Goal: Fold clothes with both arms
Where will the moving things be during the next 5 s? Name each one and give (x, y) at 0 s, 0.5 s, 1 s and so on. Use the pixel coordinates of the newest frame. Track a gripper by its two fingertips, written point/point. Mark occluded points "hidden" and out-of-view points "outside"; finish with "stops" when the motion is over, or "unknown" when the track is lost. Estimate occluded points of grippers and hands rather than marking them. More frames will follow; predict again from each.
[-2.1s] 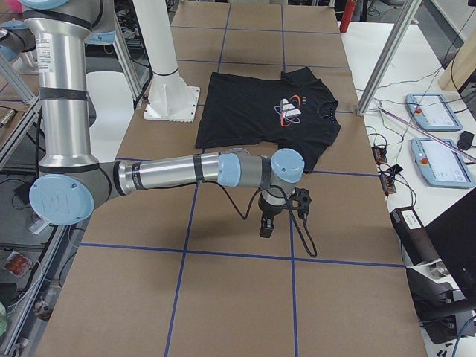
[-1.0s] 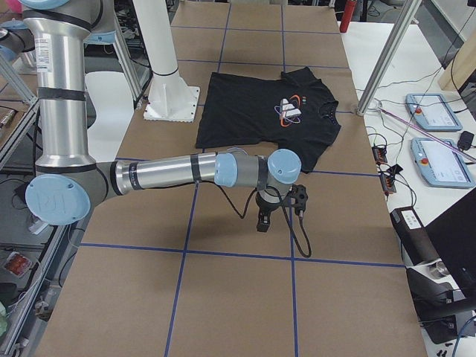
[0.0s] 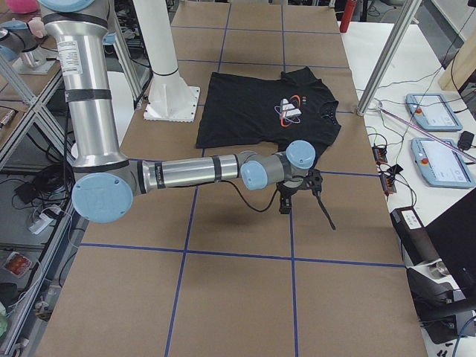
robot's left gripper: outside/(270, 3) outside/(270, 3) outside/(270, 2) outside/(271, 1) outside/(271, 1) outside/(271, 1) outside/(271, 1) outside/(271, 1) outside/(271, 1) (278, 3)/(273, 6) (289, 18)/(285, 22)
robot's right gripper: (281, 188)/(282, 209) (301, 173)/(300, 192) (308, 164)/(308, 181) (308, 163)/(309, 179) (309, 163)/(311, 176) (309, 170)/(309, 171) (310, 152)/(310, 152) (307, 120)/(307, 121) (309, 116)/(309, 116) (308, 117)/(308, 118) (303, 107)/(301, 118)

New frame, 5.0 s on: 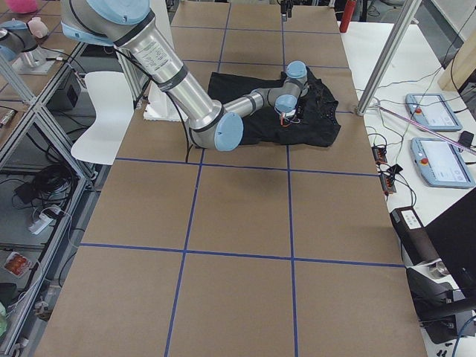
robot's left gripper: (289, 18)/(284, 21) (303, 41)/(298, 46) (309, 53)/(304, 58) (307, 62)/(304, 65) (306, 64)/(303, 68) (306, 66)/(303, 69) (306, 67)/(304, 69) (306, 68)/(306, 68) (304, 66)/(304, 66) (296, 79)/(296, 79) (302, 85)/(302, 85)
robot's right gripper: (303, 107)/(301, 118) (293, 98)/(290, 114) (281, 103)/(277, 120) (280, 105)/(277, 122) (280, 106)/(277, 123) (280, 106)/(277, 123) (280, 107)/(277, 124) (280, 107)/(277, 124) (280, 108)/(276, 125) (280, 110)/(276, 128) (280, 112)/(277, 129)

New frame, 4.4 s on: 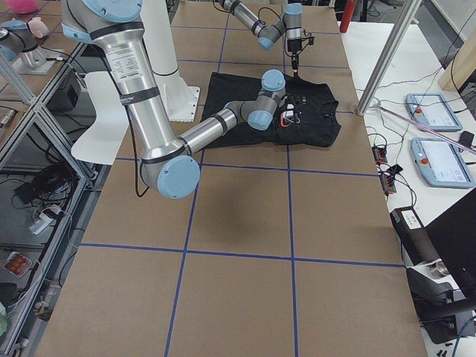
robot's left gripper: (296, 77)/(296, 77) (301, 84)/(301, 84) (306, 86)/(306, 86) (307, 84)/(306, 86) (295, 71)/(295, 72) (285, 63)/(284, 63) (283, 62)/(282, 62) stops
robot's right gripper: (280, 110)/(276, 128) (280, 112)/(277, 129) (281, 114)/(277, 131) (282, 116)/(277, 133) (267, 126)/(259, 142) (239, 133)/(227, 147) (216, 137)/(205, 150) (207, 138)/(198, 150) (203, 139)/(194, 150) (200, 140)/(192, 151) (198, 144)/(195, 147)

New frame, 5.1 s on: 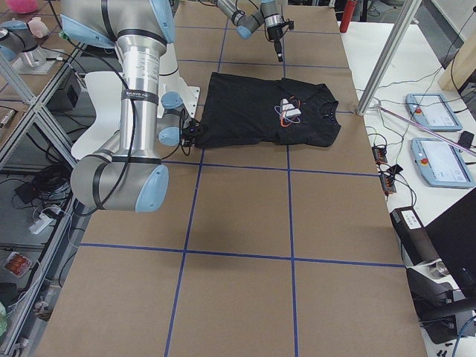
robot's left gripper: (281, 62)/(280, 62) (277, 60)/(278, 59) (254, 60)/(258, 59) (229, 66)/(233, 68) (213, 70)/(216, 74) (210, 73)/(212, 76) (209, 74)/(211, 76) (207, 75)/(209, 77) (207, 76)/(208, 77) (207, 75)/(207, 75) (203, 61)/(203, 61)
robot's right gripper: (197, 145)/(196, 146) (195, 141)/(195, 141) (190, 141)/(189, 141) (188, 143)/(188, 143) (188, 142)/(188, 143) (188, 142)/(188, 143) (188, 142)/(188, 143) (188, 143)/(188, 143) (188, 143)/(188, 143) (188, 142)/(188, 143) (184, 140)/(184, 141)

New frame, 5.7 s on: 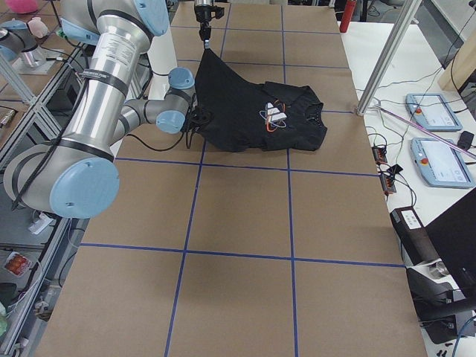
black T-shirt: (255, 112) (270, 114) (277, 115) (281, 115) (284, 114) stops
robot's left gripper: (207, 50)/(207, 50) (237, 49)/(237, 49) (261, 51)/(261, 51) (277, 55)/(277, 55) (289, 66)/(289, 66) (295, 71)/(295, 71) (297, 72)/(297, 72) stops
robot's right gripper: (194, 131)/(194, 131) (228, 127)/(228, 128) (253, 123)/(253, 123) (274, 126)/(274, 127) (294, 130)/(294, 130) (300, 139)/(299, 139) (301, 146)/(301, 147) (305, 146)/(304, 147) (299, 132)/(290, 140) (273, 131)/(263, 138) (259, 135)/(249, 142)

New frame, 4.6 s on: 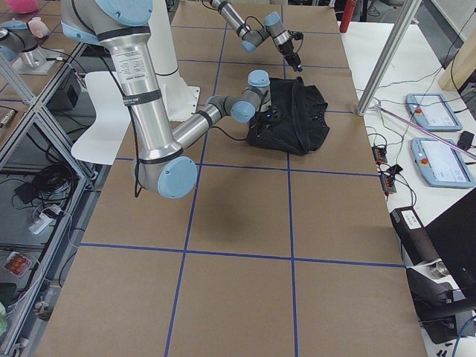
black T-shirt: (287, 115) (287, 115) (287, 115) (282, 118) (271, 122) (261, 127) (252, 129) (243, 130) (239, 131) stops
robot's left gripper: (296, 71)/(300, 71) (297, 71)/(300, 71) (297, 71)/(301, 71) (297, 71)/(300, 71) (296, 70)/(300, 70) (291, 67)/(295, 67) (281, 67)/(285, 67) (262, 71)/(265, 73) (244, 76)/(245, 80) (238, 80)/(239, 84) (239, 83)/(239, 88)
robot's right gripper: (270, 131)/(260, 138) (258, 136)/(248, 143) (253, 138)/(245, 145) (248, 140)/(248, 140) (242, 140)/(242, 140) (212, 139)/(212, 139) (190, 131)/(190, 131) (182, 128)/(182, 128) (197, 121)/(184, 127) (214, 119)/(197, 126) (216, 122)/(199, 129)

